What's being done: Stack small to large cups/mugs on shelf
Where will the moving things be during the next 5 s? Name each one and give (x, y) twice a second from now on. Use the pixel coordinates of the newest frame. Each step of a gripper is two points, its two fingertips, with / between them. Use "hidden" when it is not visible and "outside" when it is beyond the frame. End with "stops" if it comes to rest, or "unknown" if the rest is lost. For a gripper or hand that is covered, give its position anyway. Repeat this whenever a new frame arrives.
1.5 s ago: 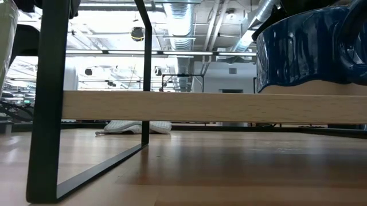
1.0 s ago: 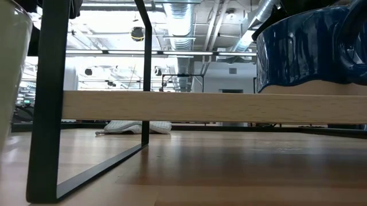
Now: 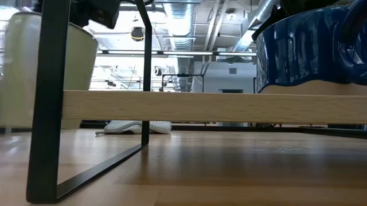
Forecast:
light green mug: (48, 72) (108, 55) (168, 38) (183, 72) (186, 90) (188, 90) (190, 75) (191, 61) (190, 47) (191, 42) (190, 43)
robot's left gripper: (65, 69)/(65, 69) (123, 46)/(123, 46) (161, 38)/(161, 38) (180, 68)/(180, 68) (186, 86)/(186, 86) (189, 91)/(189, 91) (188, 96)/(188, 96) (188, 60)/(188, 60) (189, 45)/(189, 45) (188, 38)/(188, 38) (188, 33)/(188, 33)
robot's right gripper: (252, 39)/(253, 40) (252, 39)/(253, 40) (252, 39)/(253, 40) (252, 39)/(253, 40) (252, 39)/(253, 40) (253, 41)/(254, 42) (256, 47)/(257, 48) (258, 50)/(259, 51) stops

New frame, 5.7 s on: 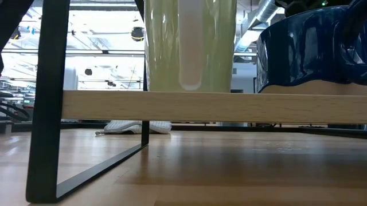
robot's left gripper: (189, 45)/(188, 43) (191, 44)/(191, 41) (190, 45)/(189, 39) (191, 29)/(189, 13) (190, 14)/(189, 8) outside outside (135, 13)/(137, 11) (110, 29)/(113, 27) (102, 42)/(105, 40) (102, 41)/(105, 39)
robot's right gripper: (262, 55)/(262, 55) (262, 55)/(262, 55) (262, 55)/(262, 55) (261, 54)/(262, 55) (260, 53)/(261, 54) (263, 41)/(265, 41) (278, 30)/(280, 30) (284, 25)/(287, 25) (285, 28)/(288, 28) (287, 31)/(290, 31) (293, 39)/(296, 39)

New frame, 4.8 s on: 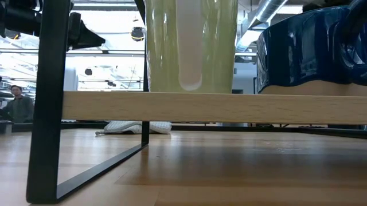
robot's left gripper: (102, 45)/(105, 43) (102, 42)/(105, 40) (102, 46)/(104, 44) (91, 38)/(94, 35) (96, 47)/(99, 45) (97, 54)/(100, 52) (97, 56)/(100, 54) (97, 63)/(101, 61) (97, 67)/(100, 65) stops
robot's right gripper: (290, 31)/(293, 31) (299, 37)/(302, 38) (299, 39)/(302, 39) (298, 39)/(302, 40) (298, 41)/(301, 41) (293, 51)/(296, 51) (290, 58)/(293, 59) stops

